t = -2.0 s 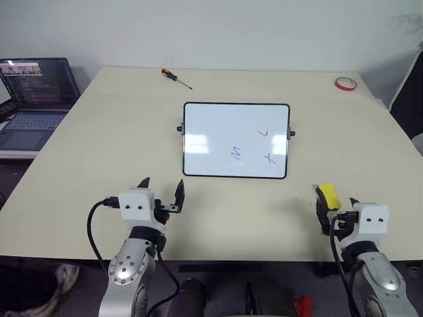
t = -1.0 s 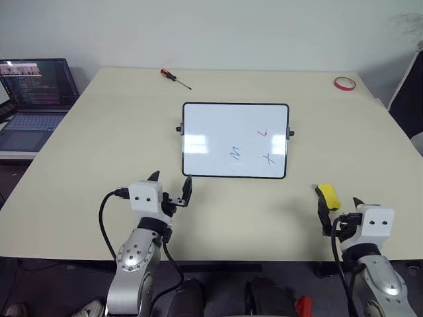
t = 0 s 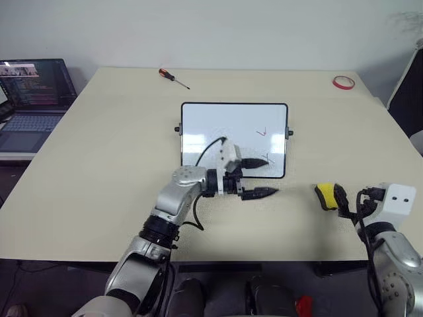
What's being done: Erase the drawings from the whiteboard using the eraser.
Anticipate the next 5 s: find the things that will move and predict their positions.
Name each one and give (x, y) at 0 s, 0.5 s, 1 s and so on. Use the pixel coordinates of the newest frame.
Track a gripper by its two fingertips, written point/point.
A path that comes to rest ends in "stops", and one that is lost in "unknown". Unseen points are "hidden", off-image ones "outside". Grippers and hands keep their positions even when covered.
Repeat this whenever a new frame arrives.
yellow and black eraser: (327, 197) (327, 197) (327, 197) (327, 197) (324, 196) (321, 195) (321, 195) (321, 195) (321, 195) (322, 190) (323, 183)
left gripper: (269, 163)/(279, 190) (273, 178)/(277, 208) (269, 174)/(274, 203) (269, 174)/(274, 203) (267, 173)/(273, 202) (266, 172)/(272, 201) (268, 172)/(274, 201) (268, 172)/(274, 201) (268, 172)/(274, 202) (262, 167)/(270, 195) (254, 160)/(266, 187)
right gripper: (335, 184)/(369, 187) (322, 172)/(356, 176) (311, 190)/(342, 190) (309, 190)/(340, 191) (317, 189)/(342, 190) (326, 189)/(346, 189) (323, 182)/(352, 183) (307, 186)/(337, 188) (303, 189)/(332, 190) (305, 183)/(331, 184) (309, 176)/(332, 177)

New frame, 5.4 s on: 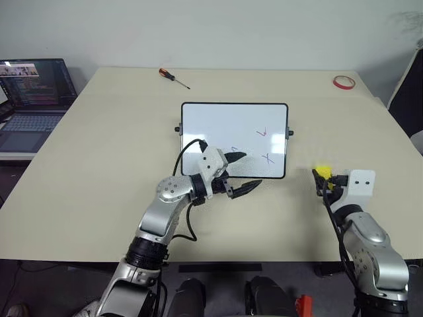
yellow and black eraser: (325, 178) (301, 158) (277, 143) (265, 135) (268, 135) (272, 136) (278, 143) (300, 153) (315, 186) (303, 174) (269, 161)
left gripper: (247, 154)/(262, 180) (236, 153)/(255, 176) (227, 153)/(248, 173) (223, 152)/(246, 171) (225, 153)/(248, 172) (228, 154)/(250, 172) (230, 155)/(253, 175) (224, 157)/(247, 176) (212, 169)/(234, 185) (210, 168)/(233, 185) (213, 165)/(235, 182)
right gripper: (313, 170)/(332, 171) (289, 151)/(308, 152) (266, 139)/(283, 137) (254, 132)/(271, 129) (258, 133)/(274, 129) (261, 133)/(278, 130) (268, 140)/(285, 137) (287, 146)/(305, 147) (299, 180)/(319, 179) (288, 169)/(307, 168) (257, 159)/(272, 154)

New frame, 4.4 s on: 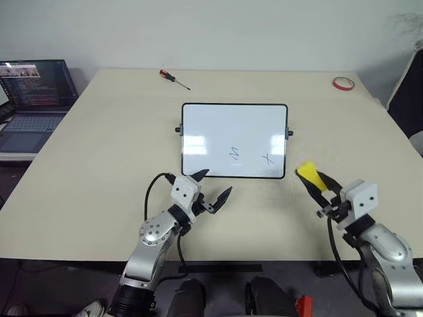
yellow and black eraser: (312, 177) (268, 161) (272, 160) (276, 158) (279, 156) (286, 171) (299, 184) (294, 183) (263, 158) (243, 152) (243, 165)
left gripper: (210, 169)/(232, 186) (213, 165)/(235, 182) (213, 165)/(236, 183) (214, 165)/(237, 182) (215, 165)/(238, 182) (216, 165)/(239, 182) (213, 167)/(236, 184) (208, 166)/(231, 183) (203, 164)/(226, 180) (199, 162)/(223, 178) (200, 161)/(223, 177)
right gripper: (296, 172)/(317, 171) (255, 159)/(271, 155) (262, 159)/(276, 153) (266, 158)/(280, 151) (270, 156)/(283, 149) (277, 171)/(291, 165) (285, 182)/(302, 178) (280, 183)/(296, 176) (251, 158)/(265, 151) (234, 154)/(245, 145) (236, 169)/(244, 159)

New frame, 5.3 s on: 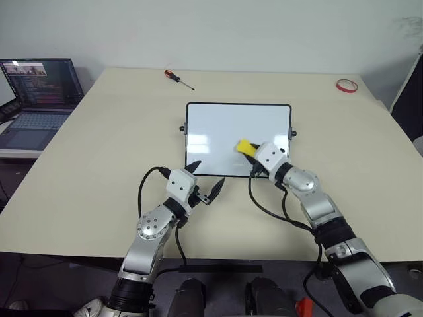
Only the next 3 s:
yellow and black eraser: (249, 149) (249, 166) (278, 157) (332, 176) (338, 179) (334, 183) (332, 186)
left gripper: (202, 161)/(225, 177) (204, 163)/(228, 179) (207, 158)/(229, 176) (238, 166)/(255, 190) (257, 174)/(266, 204) (255, 175)/(263, 204) (251, 174)/(260, 204)
right gripper: (241, 153)/(251, 143) (241, 169)/(251, 159) (266, 157)/(281, 150) (320, 174)/(339, 173) (327, 173)/(346, 173) (320, 175)/(342, 176) (316, 177)/(341, 178)

